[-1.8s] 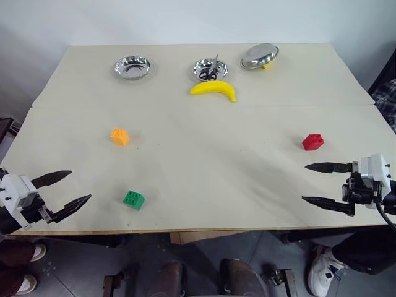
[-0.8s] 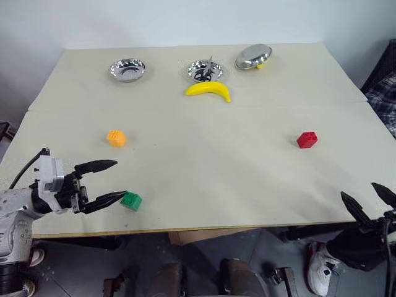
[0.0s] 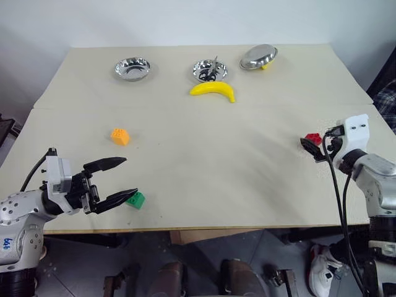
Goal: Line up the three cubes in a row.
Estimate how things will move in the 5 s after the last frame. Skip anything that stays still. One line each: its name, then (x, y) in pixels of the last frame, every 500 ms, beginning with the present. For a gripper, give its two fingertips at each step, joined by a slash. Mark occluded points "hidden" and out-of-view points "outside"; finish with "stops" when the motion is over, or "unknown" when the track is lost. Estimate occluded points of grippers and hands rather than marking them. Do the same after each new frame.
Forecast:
red toy block: (312, 142) (309, 141) (282, 155) (260, 171) (256, 174) (258, 174) (261, 175) (262, 176) (262, 176) (268, 177) (268, 177)
green toy block: (134, 200) (134, 200) (134, 200) (133, 200) (131, 201) (131, 201) (135, 199) (136, 199) (135, 197) (155, 184) (199, 176)
orange toy block: (119, 137) (119, 137) (119, 137) (118, 137) (116, 138) (117, 137) (121, 136) (123, 136) (124, 136) (131, 134) (130, 134)
left gripper: (127, 159)/(138, 189) (128, 159)/(139, 189) (129, 160)/(139, 190) (129, 162)/(140, 192) (128, 163)/(139, 194) (75, 178)/(93, 198) (66, 205)/(84, 226) (99, 200)/(117, 216) (130, 191)/(148, 198) (150, 178)/(165, 191) (196, 169)/(205, 184)
right gripper: (328, 132)/(300, 139) (317, 135)/(300, 142) (284, 150)/(277, 161) (260, 163)/(257, 179) (252, 164)/(255, 186) (274, 156)/(277, 185) (292, 165)/(294, 198) (304, 169)/(306, 203) (313, 170)/(314, 204) (303, 171)/(302, 208) (311, 184)/(308, 221)

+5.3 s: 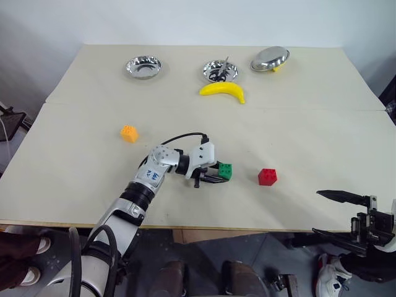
orange toy block: (129, 134) (129, 134) (125, 135) (129, 134) (128, 134) (125, 135) (132, 138) (167, 157) (195, 172) (187, 169) (186, 169)
left gripper: (224, 165)/(229, 179) (227, 168)/(232, 184) (218, 168)/(218, 195) (111, 176)/(132, 191) (82, 170)/(110, 174) (105, 135)/(129, 139) (126, 134)/(144, 139) (166, 151)/(176, 162) (197, 165)/(200, 180) (190, 163)/(193, 177) (187, 161)/(189, 180)
right gripper: (316, 192)/(312, 229) (312, 196)/(308, 233) (309, 189)/(304, 225) (296, 171)/(290, 202) (294, 166)/(286, 198) (287, 173)/(276, 203) (286, 173)/(276, 205) (297, 176)/(286, 208) (305, 178)/(295, 211) (303, 179)/(292, 212) (301, 178)/(290, 210)

